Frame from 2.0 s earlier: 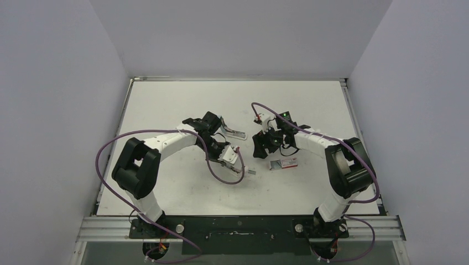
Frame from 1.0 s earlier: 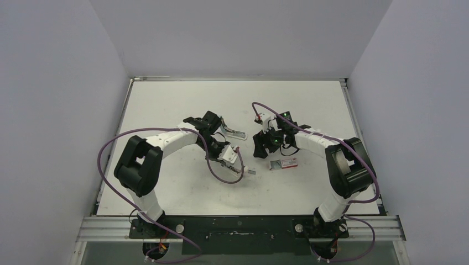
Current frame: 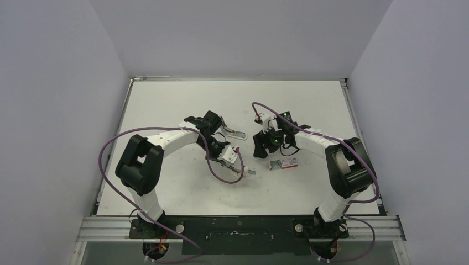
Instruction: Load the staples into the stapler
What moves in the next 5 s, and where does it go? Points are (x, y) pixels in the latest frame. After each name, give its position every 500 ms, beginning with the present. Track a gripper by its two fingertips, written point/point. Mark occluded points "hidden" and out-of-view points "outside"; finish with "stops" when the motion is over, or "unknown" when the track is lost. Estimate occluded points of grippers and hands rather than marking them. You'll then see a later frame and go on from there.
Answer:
robot's left gripper: (227, 162)/(225, 164) (227, 162)/(226, 164) (227, 162)/(226, 164) (228, 163)/(226, 165) (228, 163)/(226, 165) (227, 163)/(226, 165) (227, 163)/(226, 165) (227, 162)/(225, 165) (228, 162)/(225, 166) (229, 157)/(225, 164) (232, 153)/(229, 161)

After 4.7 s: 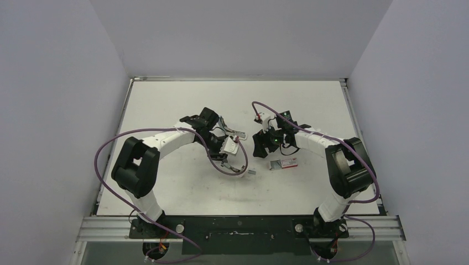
robot's left gripper: (231, 154)/(228, 162) (232, 155)/(229, 162) (231, 157)/(228, 164) (230, 158)/(227, 165) (230, 156)/(227, 163) (227, 151)/(225, 159) (229, 155)/(226, 163) (228, 155)/(225, 163) (228, 154)/(226, 162) (230, 152)/(226, 164) (228, 144)/(226, 156)
robot's right gripper: (254, 154)/(263, 146) (254, 155)/(264, 146) (255, 154)/(264, 146) (255, 154)/(264, 146) (255, 154)/(264, 146) (256, 152)/(265, 144) (257, 149)/(266, 140) (258, 149)/(267, 140) stops

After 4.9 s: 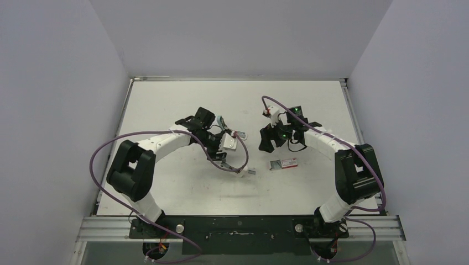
staple strip: (251, 172) (251, 172) (251, 172) (251, 171) (250, 171) (251, 169) (247, 154) (241, 140) (238, 143) stops
robot's left gripper: (229, 148)/(226, 160) (216, 124)/(221, 138) (202, 118)/(211, 130) (201, 117)/(210, 129) (200, 117)/(209, 129) (200, 117)/(209, 129) (207, 121)/(214, 134) (232, 127)/(230, 146) (236, 140)/(232, 152) (237, 143)/(235, 148) (237, 145)/(236, 148)
robot's right gripper: (260, 148)/(269, 138) (259, 164)/(264, 150) (258, 179)/(260, 163) (254, 178)/(255, 165) (252, 172)/(252, 166) (253, 170)/(253, 167) (253, 156)/(254, 153) (242, 140)/(243, 137) (239, 147)/(239, 146) stops

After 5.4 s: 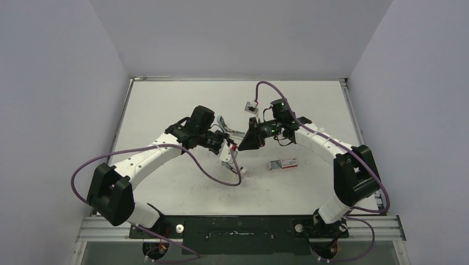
staple strip: (237, 147) (241, 150) (253, 153) hidden hidden hidden hidden hidden hidden hidden hidden
robot's left gripper: (236, 145)/(236, 147) (236, 145)/(235, 147) (232, 149)/(231, 151) (227, 149)/(227, 151) (233, 147)/(233, 148) (237, 146)/(237, 148) stops
robot's right gripper: (238, 148)/(239, 146) (240, 150)/(241, 148) (253, 153)/(255, 151) (258, 160)/(263, 152) (250, 142)/(252, 134) (242, 148)/(242, 140) (238, 150)/(238, 145) stops

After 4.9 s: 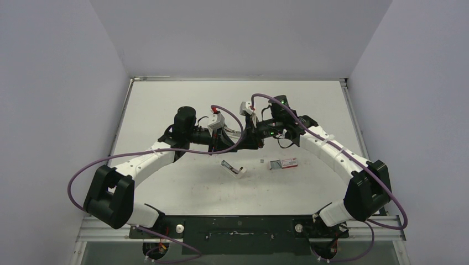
light blue stapler: (232, 130) (232, 130) (232, 130) (232, 130) (232, 130) (232, 130) (231, 131) (224, 137) (211, 146) (210, 150) (208, 152)
staple strip: hidden hidden (243, 144) (250, 135) (251, 133) (251, 134) (251, 134) (247, 132) (238, 135) (234, 141) (239, 144)
robot's left gripper: (238, 148)/(238, 150) (238, 147)/(238, 151) (233, 140)/(234, 151) (215, 116)/(223, 130) (213, 104)/(219, 122) (221, 109)/(219, 124) (225, 121)/(223, 127) (221, 129)/(221, 134) (209, 143)/(211, 148) stops
robot's right gripper: (236, 147)/(236, 145) (236, 147)/(236, 145) (242, 143)/(242, 142) (253, 133)/(253, 132) (253, 130)/(253, 130) (253, 133)/(253, 133) (253, 133)/(254, 133) (251, 130)/(252, 130) (232, 136)/(233, 135) (228, 137)/(228, 137) (241, 143)/(242, 143)

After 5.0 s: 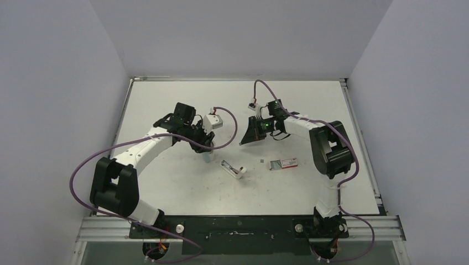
light blue stapler: (207, 152) (209, 148) (213, 146) (218, 144) (222, 143) (223, 143) (224, 143) (224, 142) (225, 141) stops
staple strip: (240, 144) hidden hidden hidden hidden hidden hidden hidden hidden (265, 141) (265, 141)
robot's left gripper: (208, 145)/(211, 149) (212, 144)/(214, 149) (217, 140)/(218, 146) (222, 137)/(223, 142) (224, 137)/(225, 142) (226, 138)/(227, 143) (225, 137)/(226, 143) (225, 136)/(226, 142) (226, 136)/(227, 142) (231, 133)/(232, 139) (232, 132)/(234, 137)
robot's right gripper: (241, 143)/(242, 142) (251, 149)/(253, 149) (250, 144)/(260, 141) (249, 135)/(259, 130) (248, 142)/(257, 138) (250, 154)/(263, 143) (255, 154)/(269, 143) (259, 152)/(273, 139) (261, 141)/(270, 132) (244, 136)/(250, 128) (236, 132)/(241, 127)

